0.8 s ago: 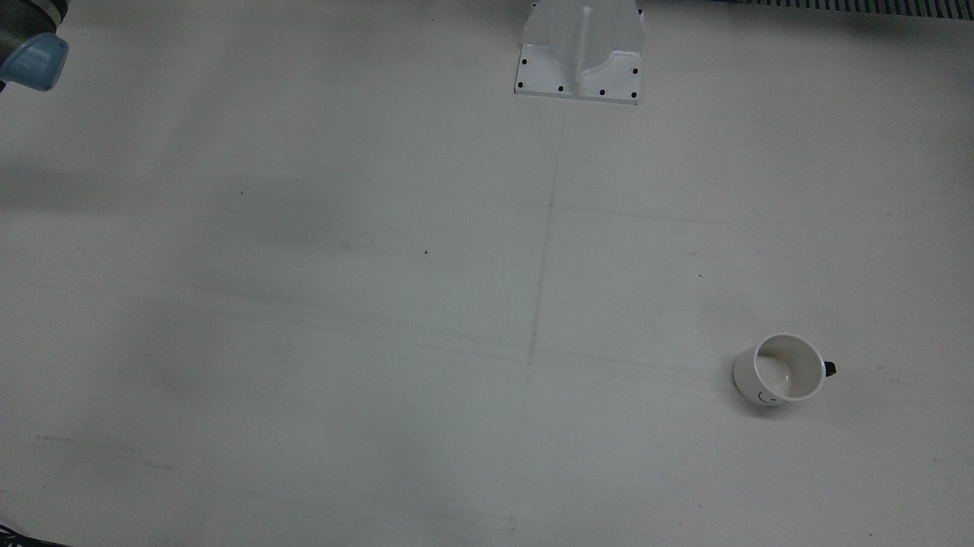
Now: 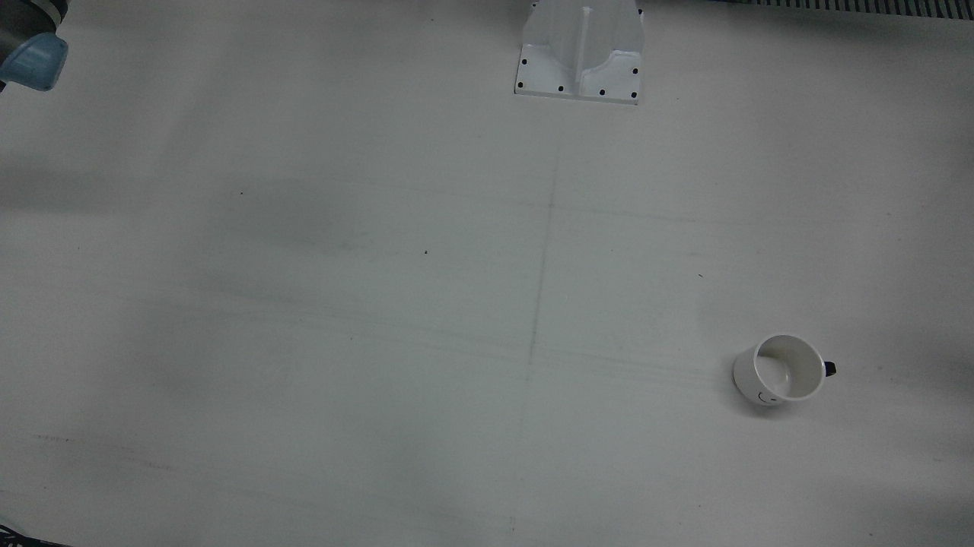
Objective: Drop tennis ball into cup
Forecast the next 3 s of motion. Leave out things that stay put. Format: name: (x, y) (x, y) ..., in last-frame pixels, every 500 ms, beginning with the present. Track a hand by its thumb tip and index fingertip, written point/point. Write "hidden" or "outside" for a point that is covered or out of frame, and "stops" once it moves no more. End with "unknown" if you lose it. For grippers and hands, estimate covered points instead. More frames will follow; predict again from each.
yellow tennis ball: hidden hidden (906, 339) (880, 342) (848, 349) (819, 360) (791, 370)
white robot hand: outside outside (867, 311)/(842, 378) (870, 294)/(827, 415) outside outside outside

